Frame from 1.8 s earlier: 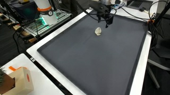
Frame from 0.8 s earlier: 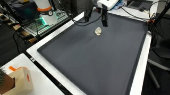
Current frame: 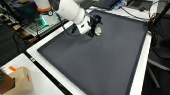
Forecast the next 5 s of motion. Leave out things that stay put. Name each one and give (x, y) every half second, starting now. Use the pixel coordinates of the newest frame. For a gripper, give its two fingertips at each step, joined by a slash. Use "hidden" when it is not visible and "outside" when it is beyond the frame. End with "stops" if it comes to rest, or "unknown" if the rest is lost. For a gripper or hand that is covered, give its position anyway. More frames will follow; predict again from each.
gripper: (96, 35)/(101, 25) (94, 35)/(98, 26) (92, 35)/(97, 26) (93, 34)/(98, 25) (94, 34)/(100, 26) (93, 34)/(101, 27) (92, 34)/(102, 29) (93, 36)/(103, 32) (95, 35)/(104, 31) (98, 33)/(104, 30) (102, 31)/(106, 30)

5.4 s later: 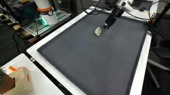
gripper: (104, 28)/(107, 29) (104, 27)/(106, 29) (103, 26)/(106, 29) (102, 25)/(105, 29) (101, 24)/(105, 28) (100, 23)/(104, 27) (100, 24)/(105, 26) (101, 25)/(106, 26) (101, 23)/(107, 23) (100, 19)/(108, 16) (101, 18)/(109, 14)

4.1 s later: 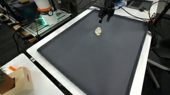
gripper: (100, 23)/(107, 22) (101, 19)/(109, 15) (101, 18)/(109, 14) (96, 23)/(106, 20) (94, 27)/(103, 25) (94, 30)/(102, 28) (95, 32)/(100, 31) (97, 32)/(99, 31) (97, 31)/(99, 31) (96, 32)/(100, 31) (94, 31)/(103, 29)

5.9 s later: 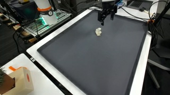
gripper: (103, 25)/(111, 20) (106, 22)/(115, 13) (100, 25)/(109, 16) (91, 29)/(100, 22) (89, 30)/(98, 26) (89, 31)/(98, 30) (89, 31)/(99, 31) (90, 31)/(98, 33) (90, 32)/(99, 35) (91, 32)/(100, 37) (92, 32)/(101, 36)

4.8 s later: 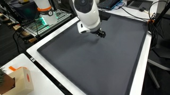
gripper: (92, 32)/(101, 37) (91, 31)/(101, 36) (93, 31)/(103, 35) (96, 30)/(104, 33) (100, 29)/(107, 32) (103, 26)/(108, 30) (102, 21)/(105, 27) (101, 20)/(102, 26) (101, 21)/(102, 25) (101, 21)/(102, 25) (102, 23)/(103, 26)

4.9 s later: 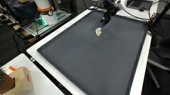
gripper: (102, 22)/(103, 26) (102, 24)/(103, 26) (101, 22)/(103, 23) (101, 20)/(105, 20) (101, 18)/(106, 16) (100, 17)/(107, 15) (104, 20)/(108, 16) (103, 25)/(104, 19) (102, 28)/(101, 21) (101, 30)/(99, 23) (100, 32)/(99, 25)

